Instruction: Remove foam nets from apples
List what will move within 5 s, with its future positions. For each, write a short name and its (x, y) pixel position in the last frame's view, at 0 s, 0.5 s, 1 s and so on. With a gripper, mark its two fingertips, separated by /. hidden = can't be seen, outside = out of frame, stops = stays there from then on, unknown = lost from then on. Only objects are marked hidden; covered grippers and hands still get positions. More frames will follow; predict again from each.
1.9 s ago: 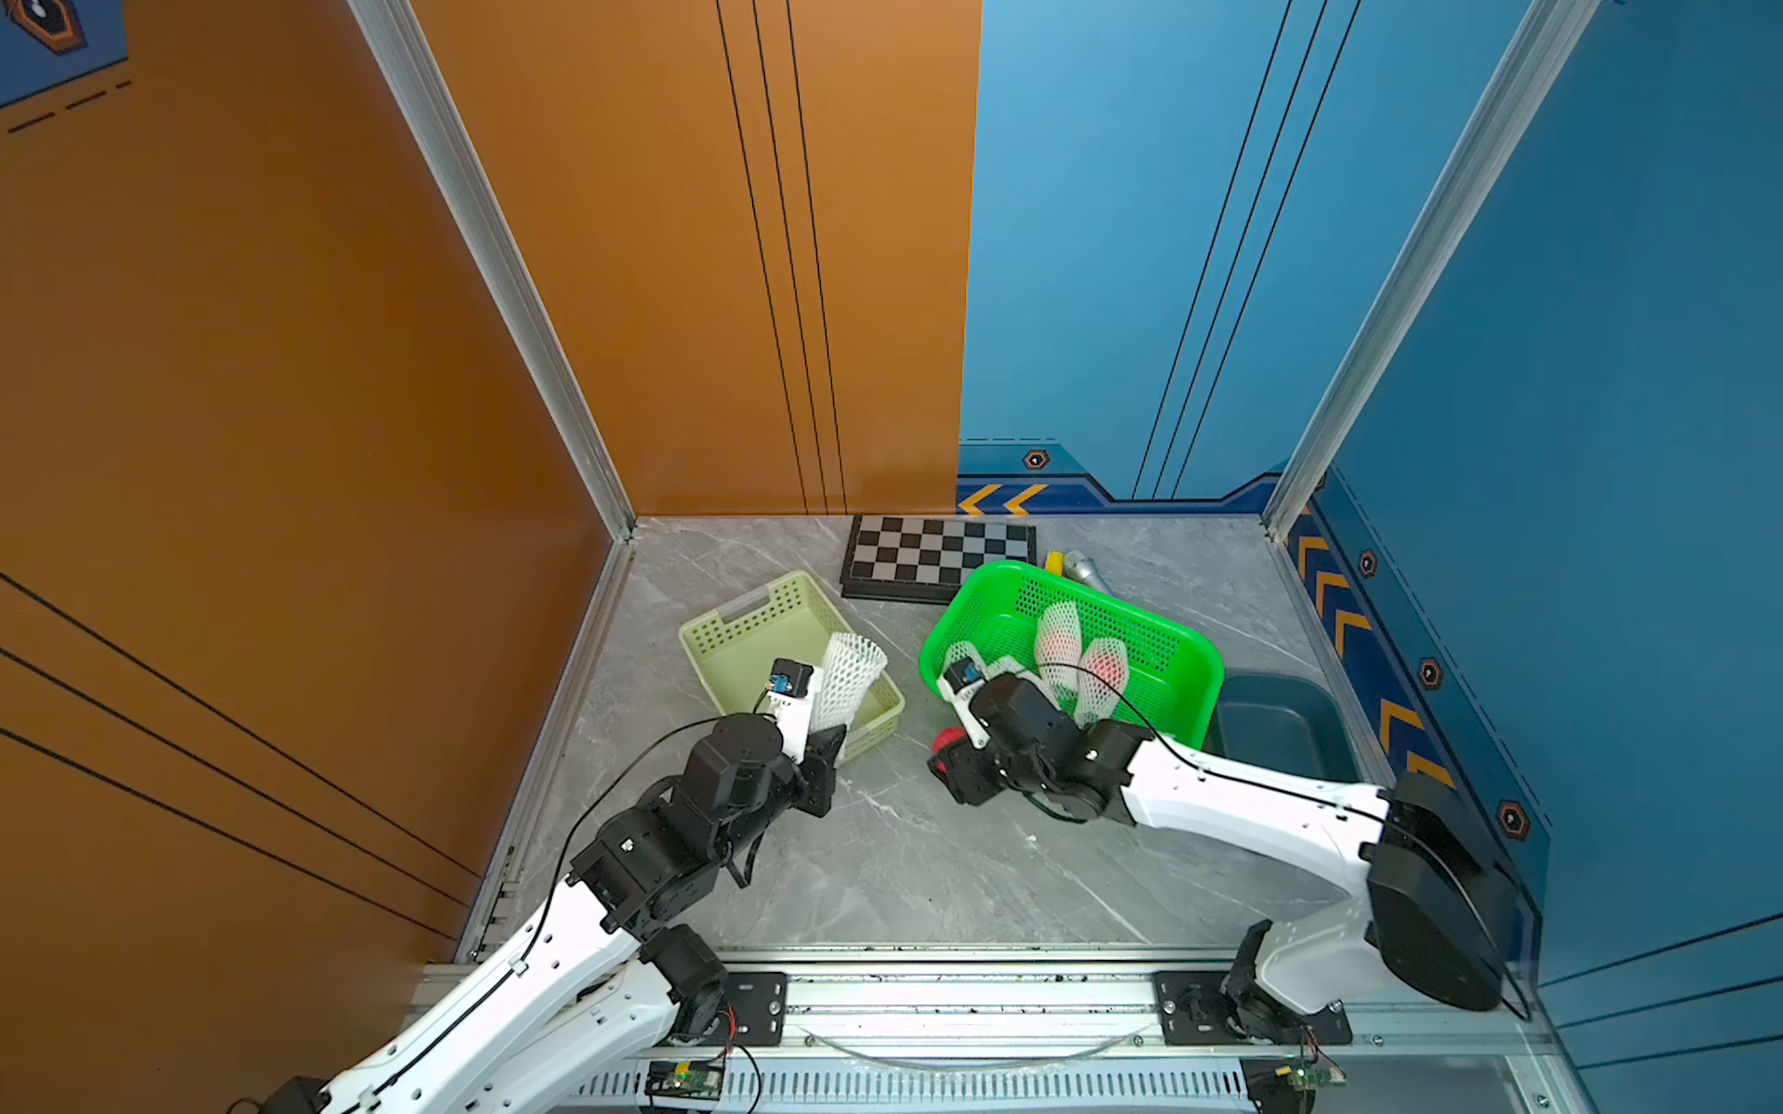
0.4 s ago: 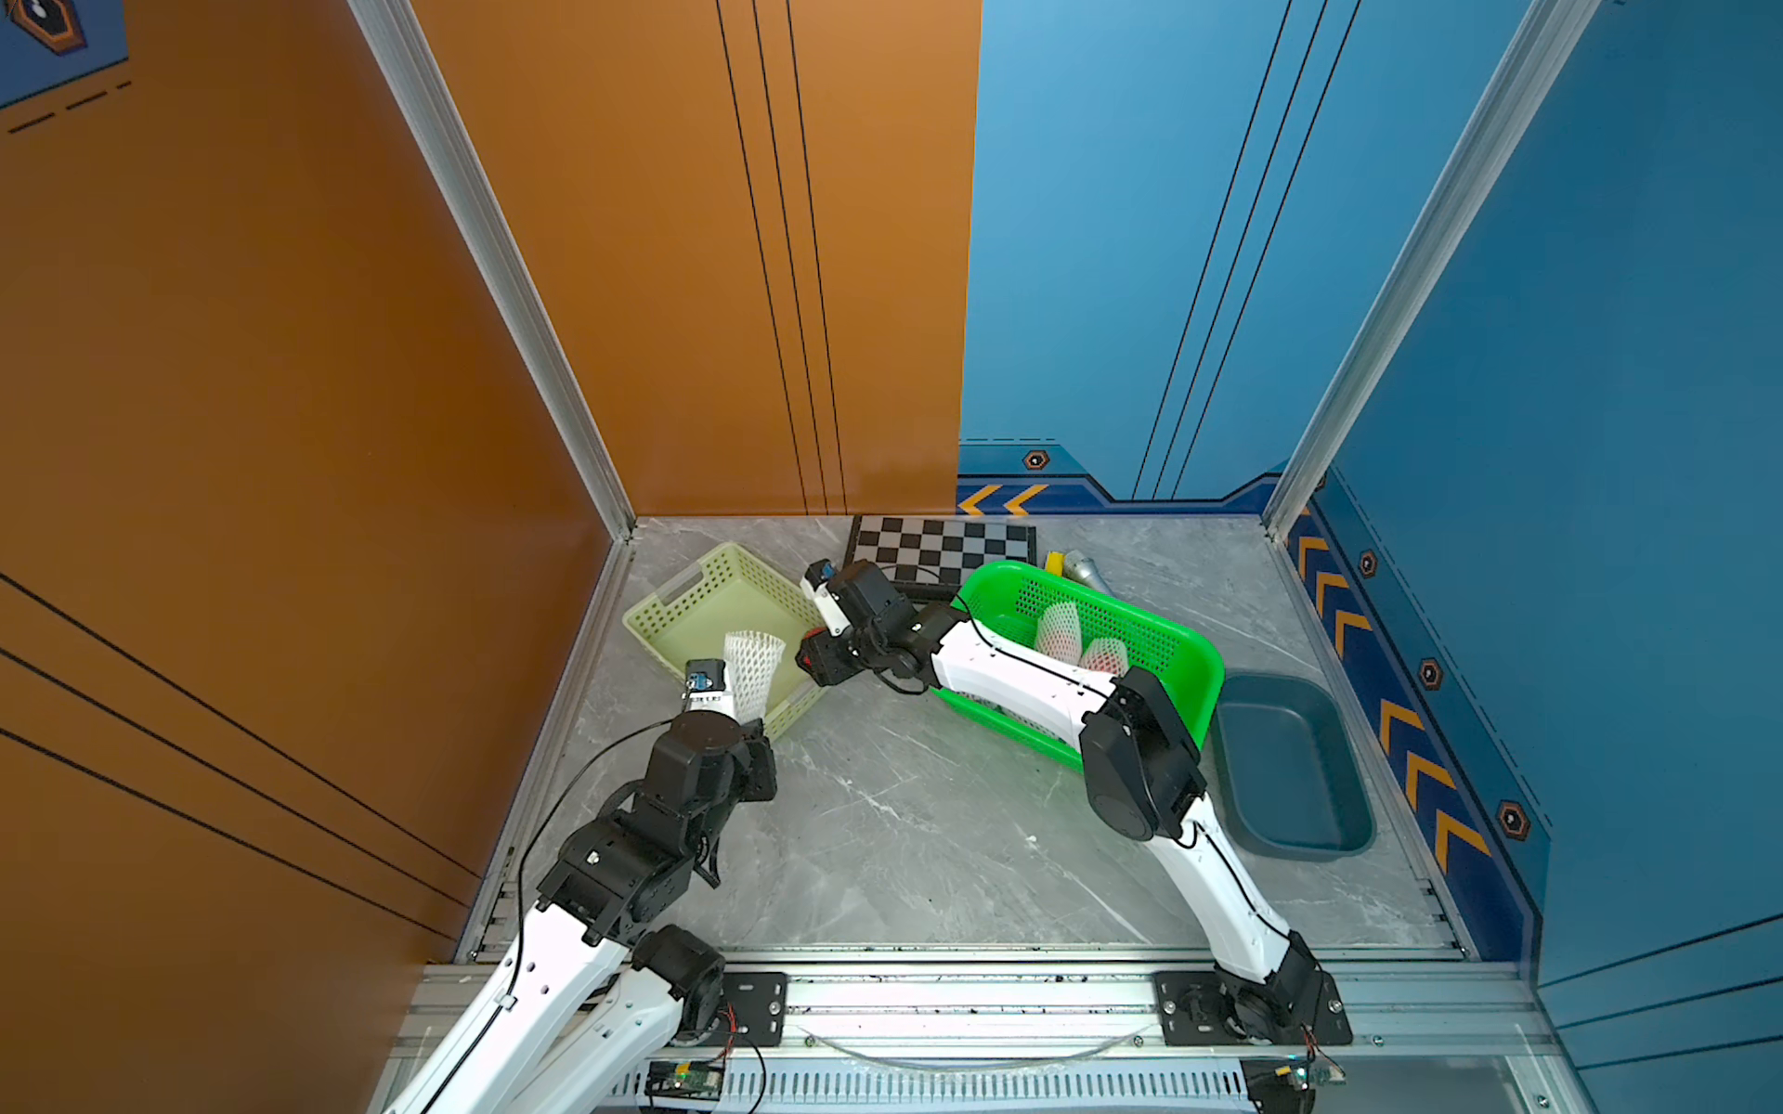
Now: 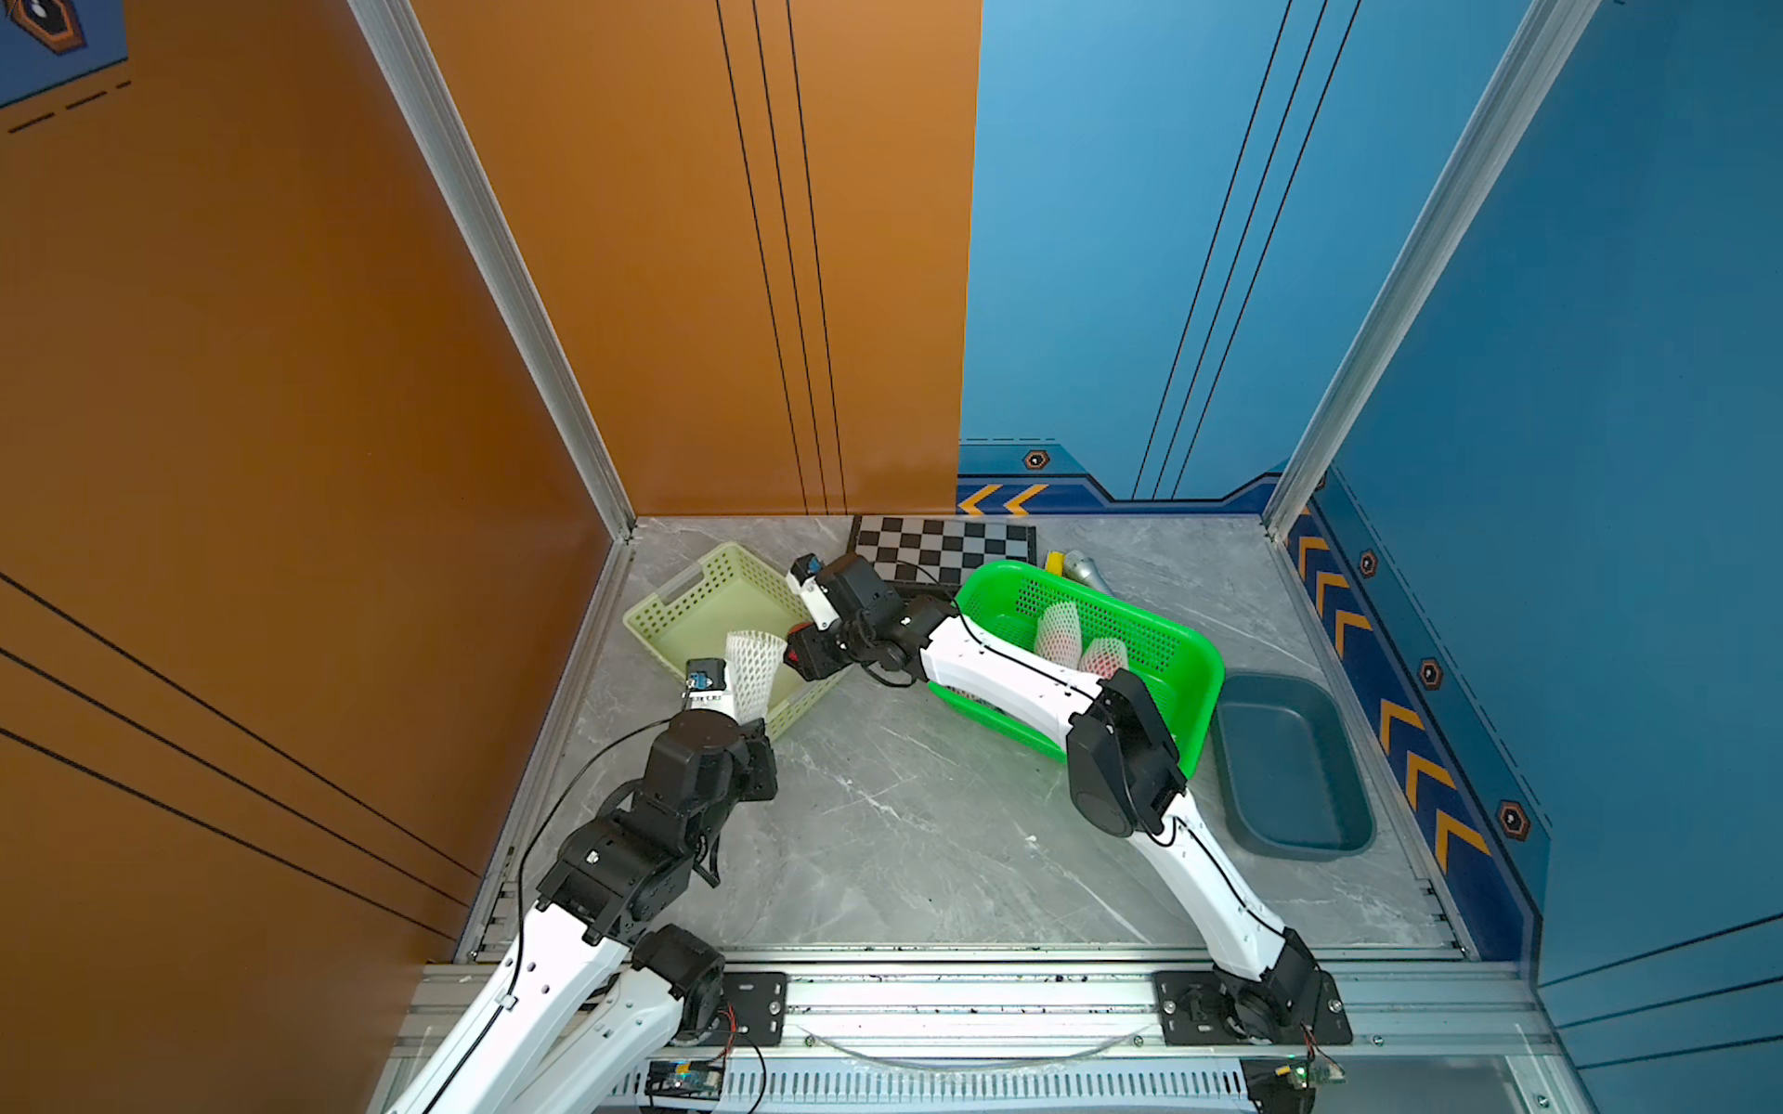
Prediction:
red apple: (799, 649) (797, 649) hidden hidden (848, 707) hidden (850, 705) stops
white foam net: (752, 677) (751, 674) (758, 671) (769, 663) (788, 654) (859, 655) (893, 662) (969, 646) (1090, 665) (1211, 719) (1285, 758)
pale green basket: (733, 641) (743, 640) (808, 666) stops
robot's left gripper: (742, 725)/(763, 724) (742, 724)/(763, 723) (750, 717)/(771, 716) (758, 716)/(779, 715) (779, 699)/(799, 701) (864, 691)/(879, 698) (898, 709)/(911, 718) (863, 694)/(915, 722) (827, 693)/(890, 710) (841, 681)/(903, 697) (845, 674)/(906, 690)
robot's right gripper: (785, 653)/(817, 637) (785, 657)/(819, 641) (813, 703)/(848, 681) (813, 709)/(861, 677) (851, 663)/(907, 632) (926, 701)/(957, 669) (913, 663)/(921, 650) (965, 625)/(966, 625) (1190, 641)/(1192, 641) (1303, 695)/(1305, 695) (1256, 707)/(1342, 721)

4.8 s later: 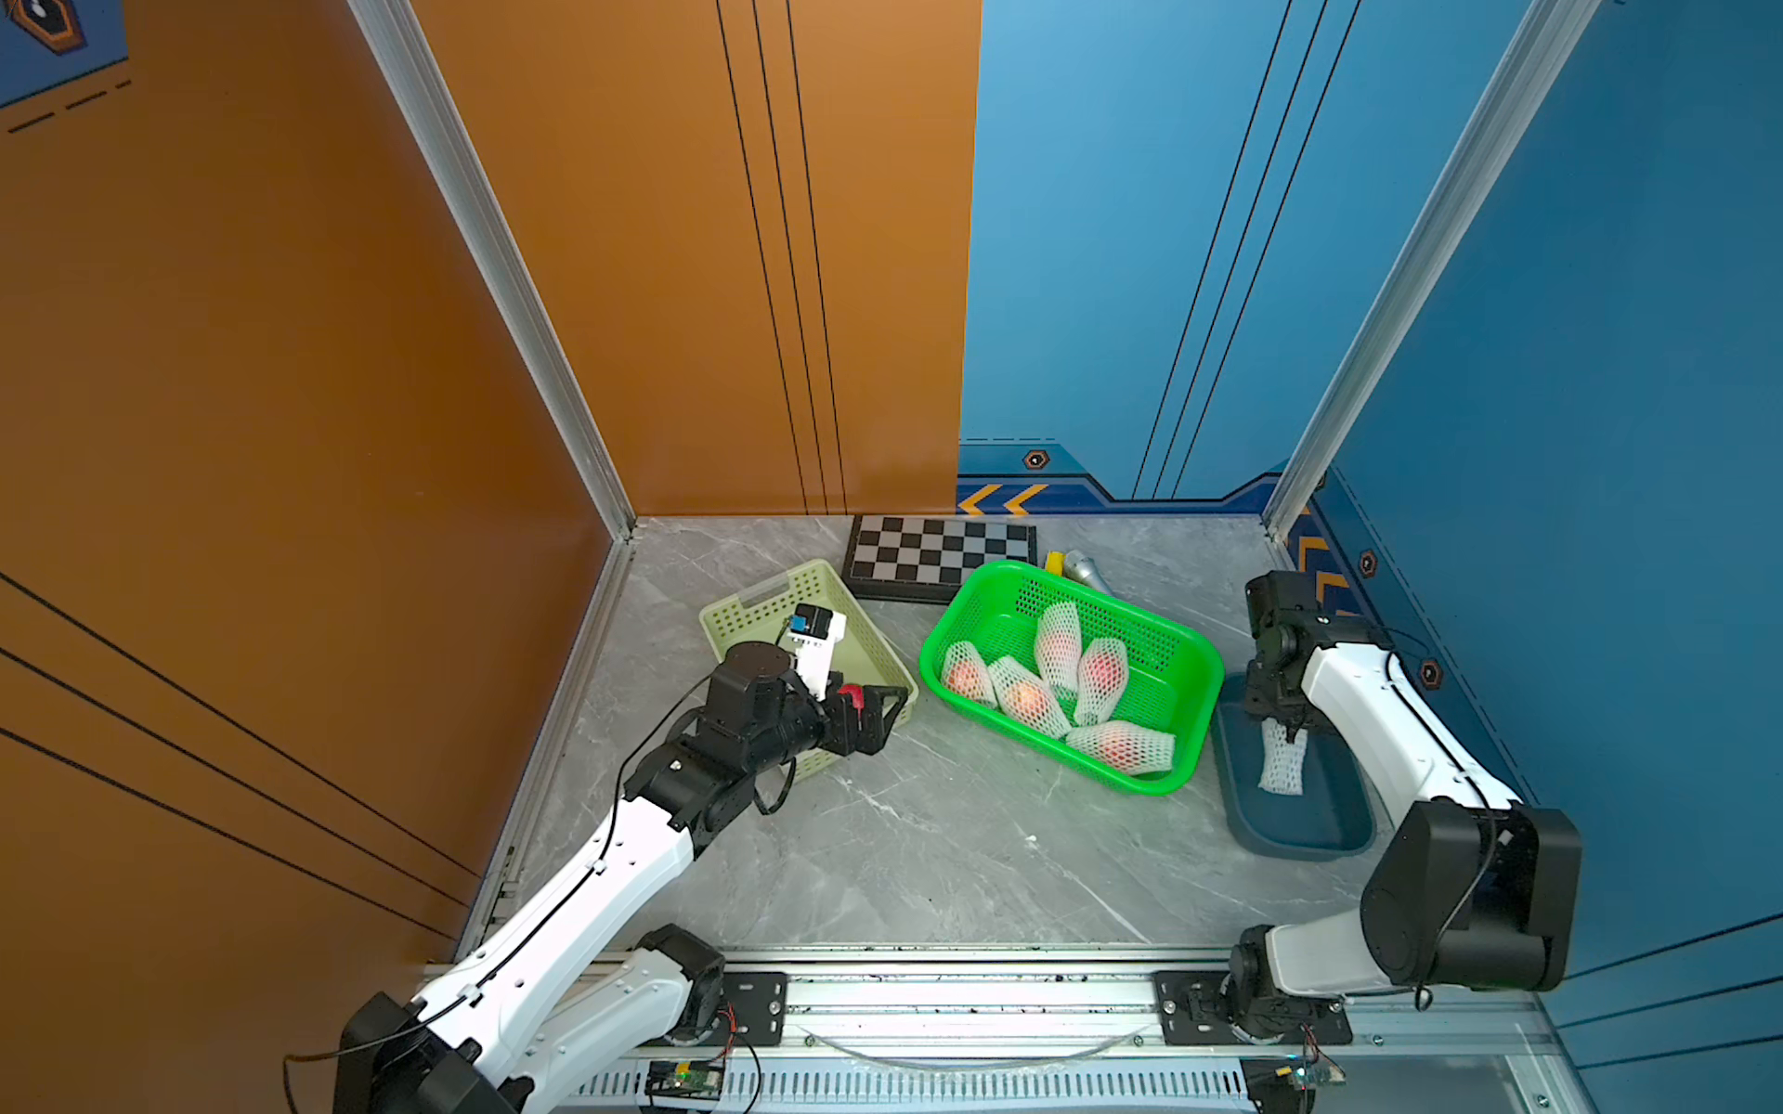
white foam net: (1284, 752) (1286, 768) (1270, 756) (1251, 727) (1265, 735) (1279, 744) stops
red apple: (1103, 674) (1103, 674) (1103, 674) (1103, 674) (1103, 674) (1103, 674) (1103, 674) hidden hidden (1103, 613) (1012, 726)
white foam net: (1100, 680) (1100, 680) (1100, 680) (1100, 680) (1100, 680) (1100, 680) (1100, 680) (1100, 680) (1098, 680) (1100, 635) (1018, 737)
robot's right gripper: (1272, 709)/(1330, 719) (1267, 702)/(1355, 719) (1265, 753)/(1347, 786) (1254, 693)/(1322, 743) (1261, 757)/(1330, 810) (1283, 699)/(1358, 753) (1115, 661)/(1175, 673) (1084, 690)/(1125, 691) (1104, 685)/(1105, 685) (1120, 644)/(1122, 644) (1031, 738)/(1032, 737)

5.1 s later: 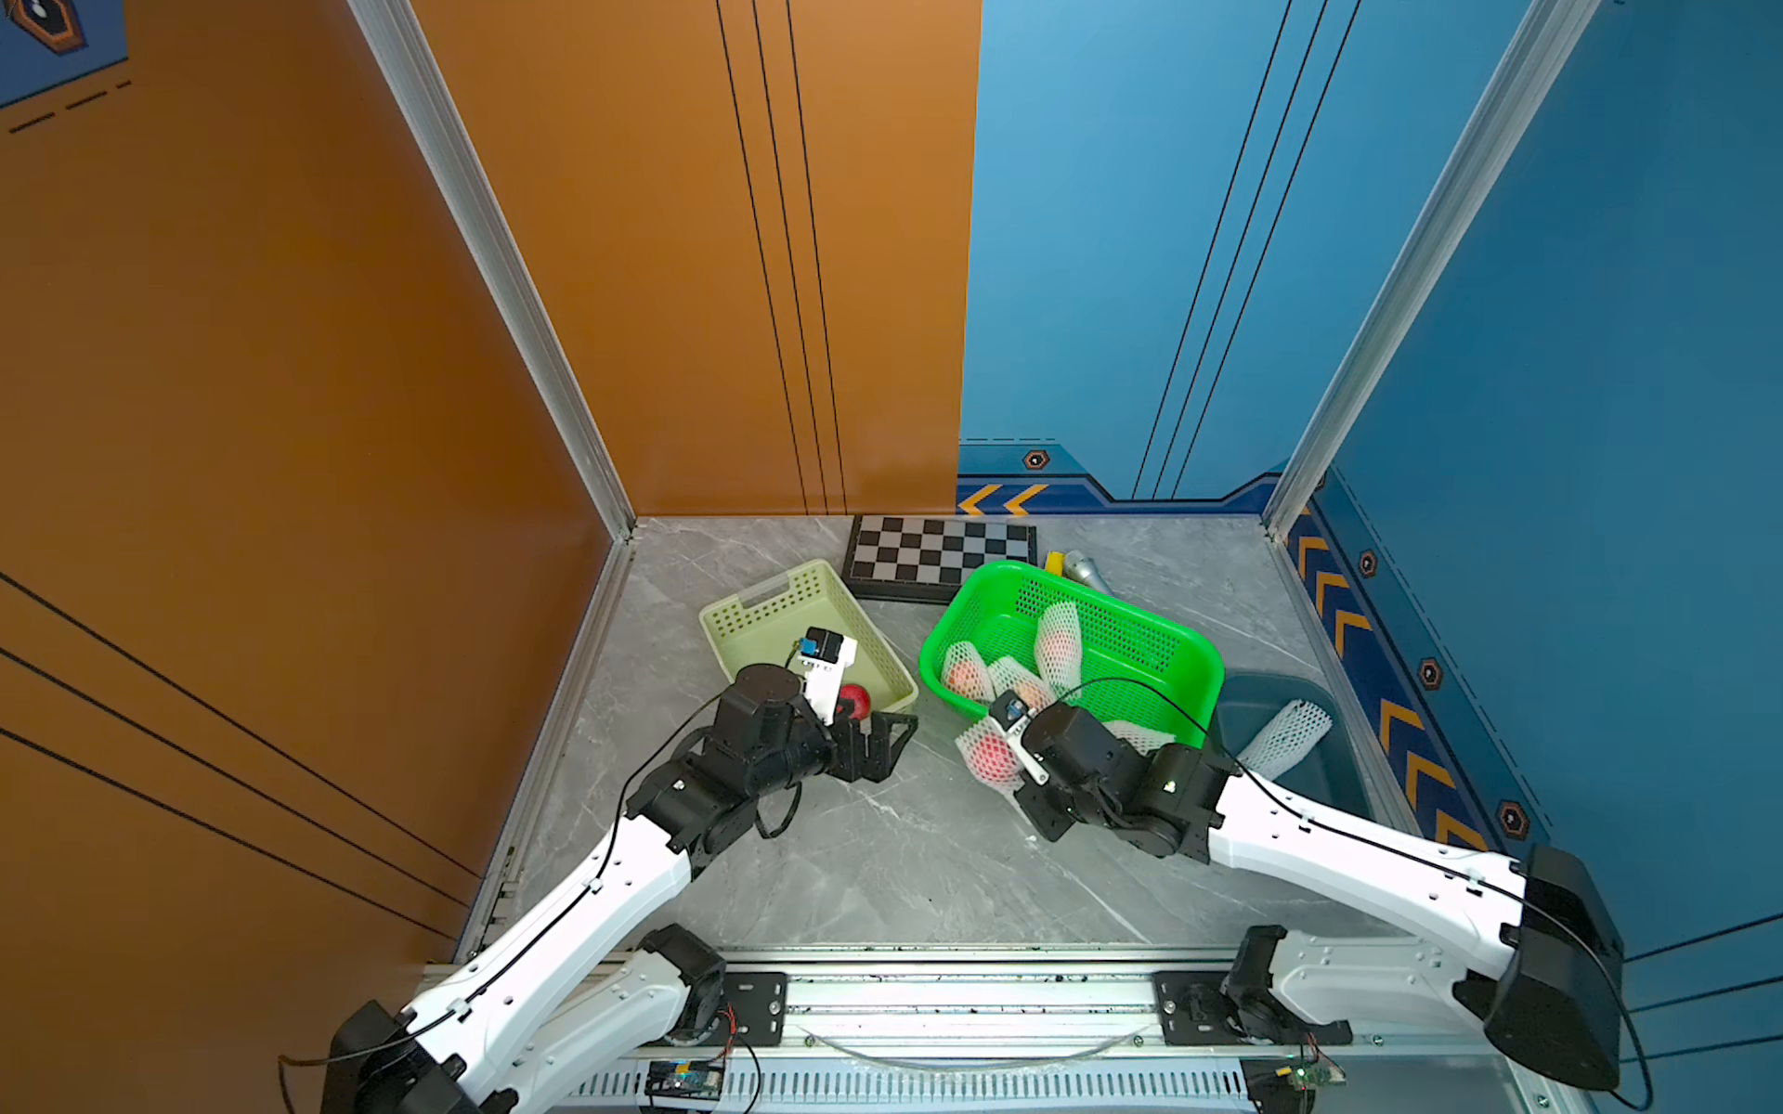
red apple: (989, 755) (969, 838) (966, 841) (959, 847) (952, 842) (949, 837) (954, 834) (958, 828) (961, 822) (951, 837) (949, 838)
white foam net: (997, 766) (975, 847) (971, 848) (962, 851) (956, 846) (955, 843) (961, 842) (966, 836) (967, 827) (959, 840) (957, 841)
robot's left gripper: (857, 706)/(916, 723) (864, 754)/(924, 771) (868, 784)/(927, 799) (875, 778)/(933, 793) (870, 778)/(929, 793) (870, 781)/(929, 796) (901, 795)/(948, 812) (931, 806)/(952, 815) stops
robot's right gripper: (1024, 774)/(1025, 773) (1009, 856)/(1011, 852) (988, 888)/(1028, 833) (971, 899)/(1018, 840) (962, 890)/(998, 850) (976, 866)/(980, 862) (979, 862)/(981, 860) (978, 847)/(979, 845) (977, 852)/(994, 833) (968, 869)/(1008, 813) (950, 875)/(992, 821)

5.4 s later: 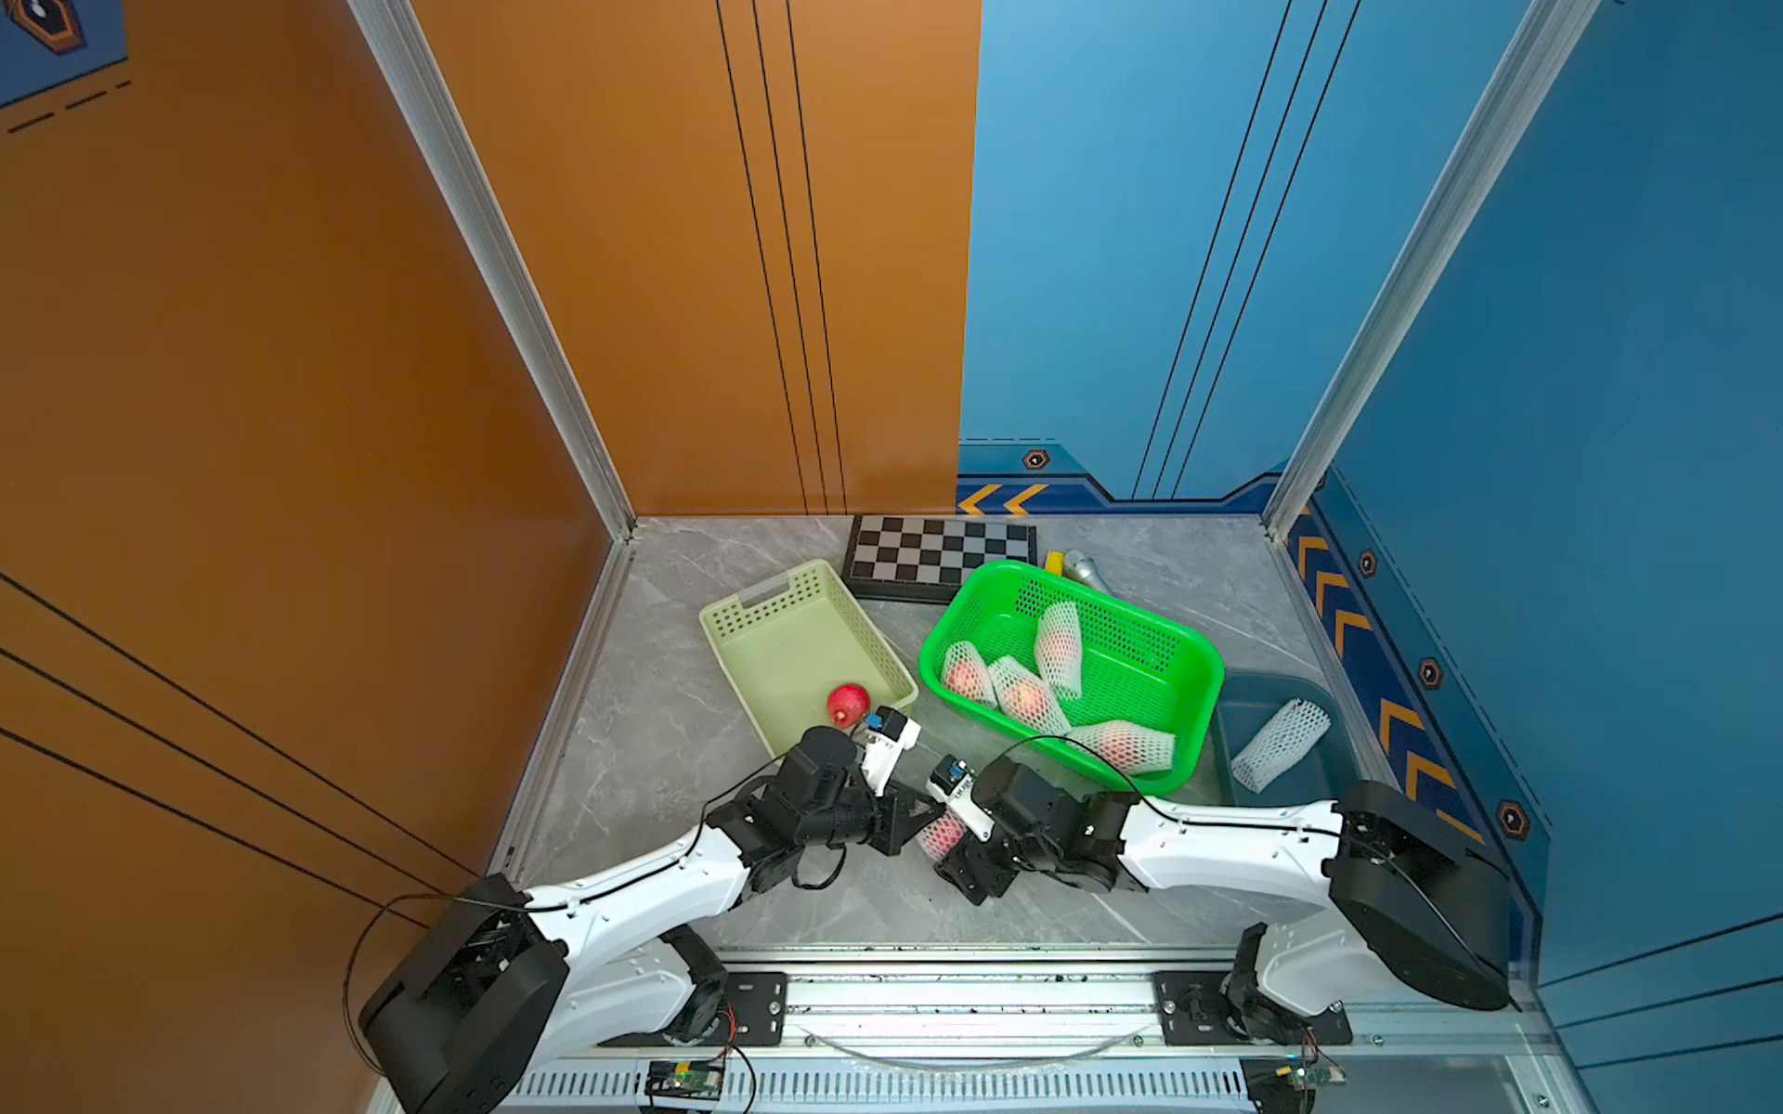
red apple: (944, 835) (948, 832) (955, 829) (966, 820) (974, 813) (974, 810) (973, 810) (966, 802) stops
white foam net: (953, 838) (954, 835) (963, 832) (976, 825) (985, 822) (987, 822) (988, 822) (986, 818) stops
robot's right gripper: (938, 869)/(974, 824) (954, 866)/(976, 838) (971, 853)/(978, 845) (988, 844)/(990, 842) (990, 838)/(992, 836) (988, 843)/(990, 841) (985, 846)/(986, 844) (973, 840)/(974, 837) (977, 825)/(978, 822) stops

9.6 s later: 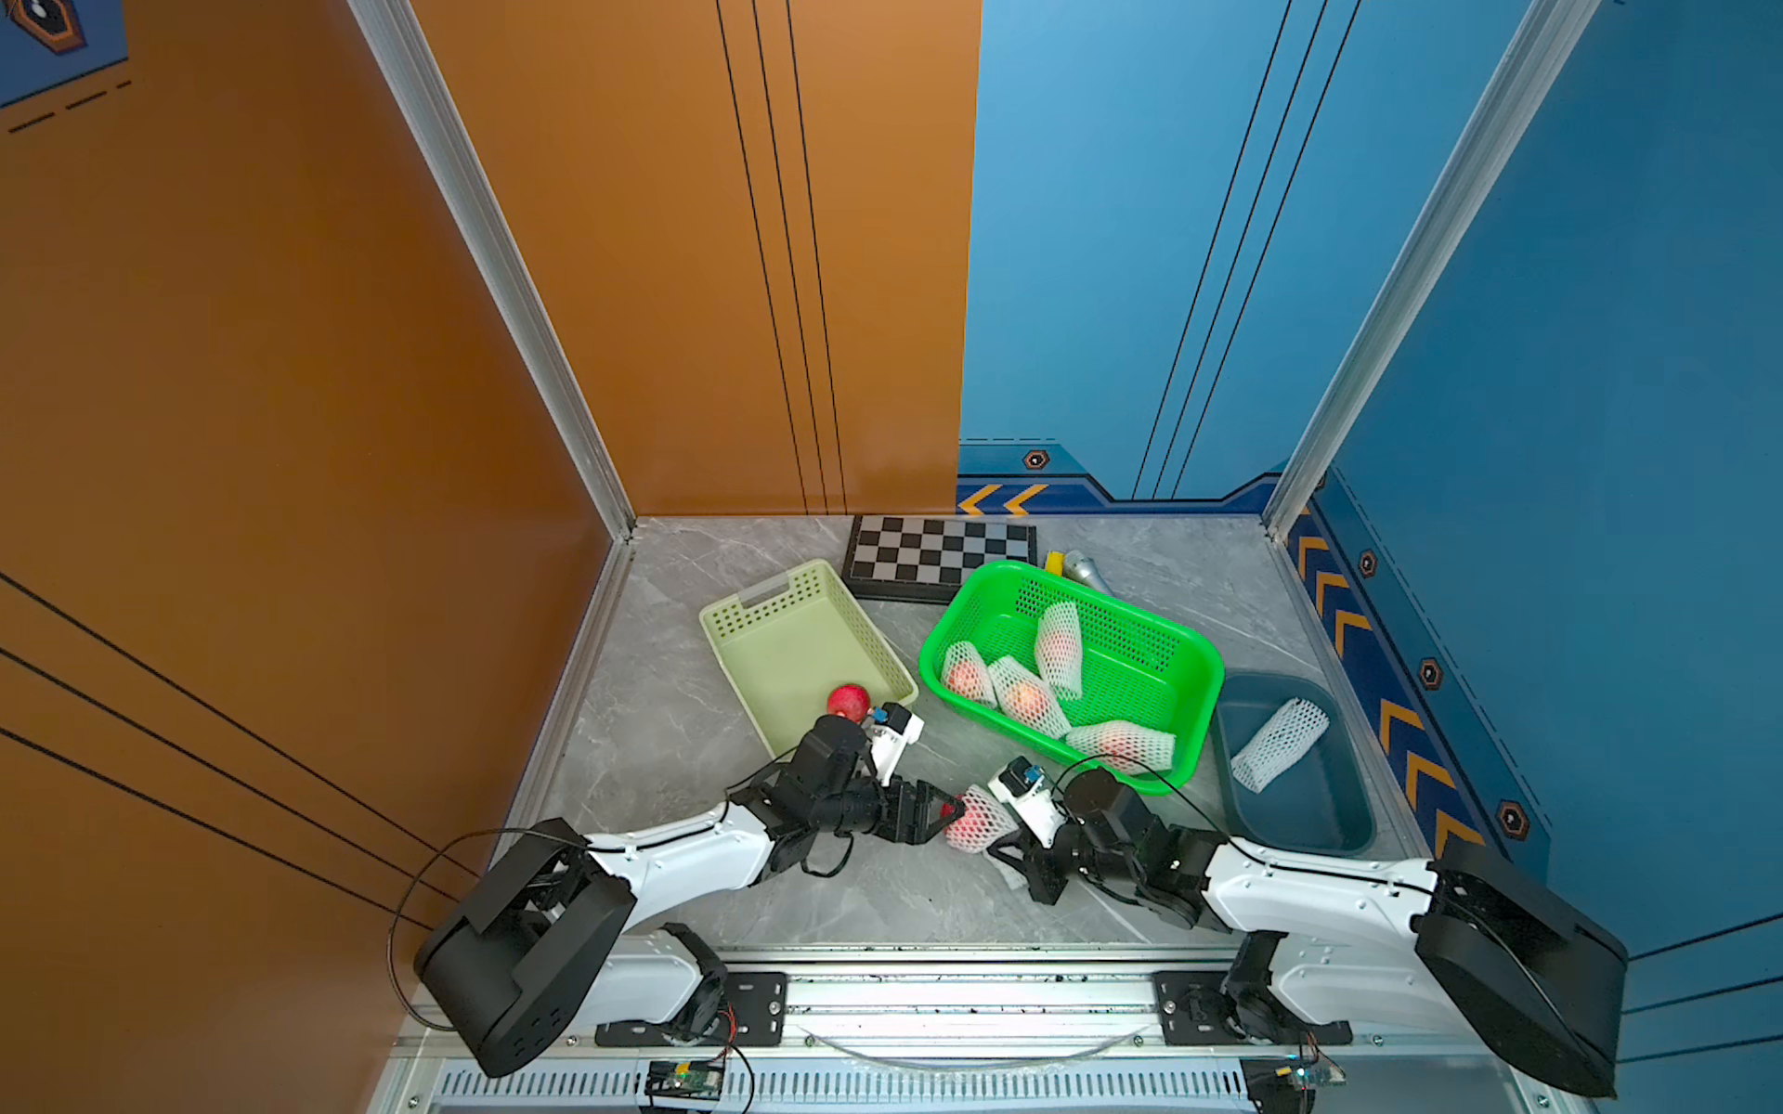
red apple: (967, 816) (963, 810) (970, 804) (970, 805) (963, 801) (941, 773) (879, 714) hidden hidden (811, 691) (816, 694)
white foam net: (989, 827) (989, 821) (996, 819) (998, 820) (994, 817) (993, 798) (996, 761) (1114, 678) (1247, 678) (1283, 706) (1292, 700)
robot's left gripper: (930, 801)/(963, 810) (936, 807)/(968, 819) (930, 780)/(961, 792) (947, 793)/(974, 808) (957, 797)/(977, 810) (932, 763)/(953, 772) (869, 720)/(899, 723) (788, 678)/(828, 669) (777, 683)/(827, 672) (776, 670)/(842, 655) (817, 651)/(882, 648)
robot's right gripper: (989, 848)/(990, 846) (982, 845)/(983, 842) (994, 838)/(995, 836) (993, 838)/(994, 835) (984, 838)/(986, 835) (994, 818)/(995, 816) (998, 803)/(1000, 801) (1074, 683)/(1077, 683) (1270, 716)/(1274, 718) (1260, 730)/(1329, 777) (1267, 717)/(1339, 766)

